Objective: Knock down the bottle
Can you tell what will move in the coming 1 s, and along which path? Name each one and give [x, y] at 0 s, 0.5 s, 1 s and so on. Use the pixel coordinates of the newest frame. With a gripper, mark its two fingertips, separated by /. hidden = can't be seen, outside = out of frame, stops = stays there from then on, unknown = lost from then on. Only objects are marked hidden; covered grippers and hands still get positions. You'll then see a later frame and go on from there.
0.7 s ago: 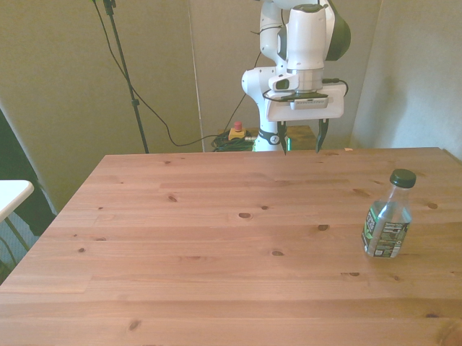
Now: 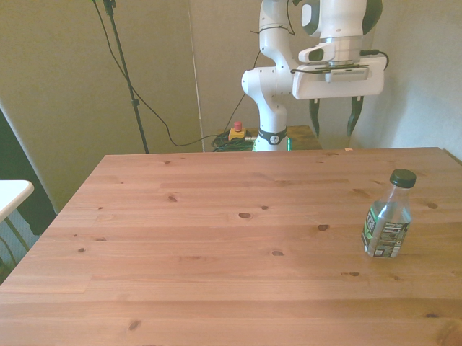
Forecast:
robot gripper: [318, 138]/[348, 138] [356, 162]/[376, 161] [388, 182]/[393, 182]

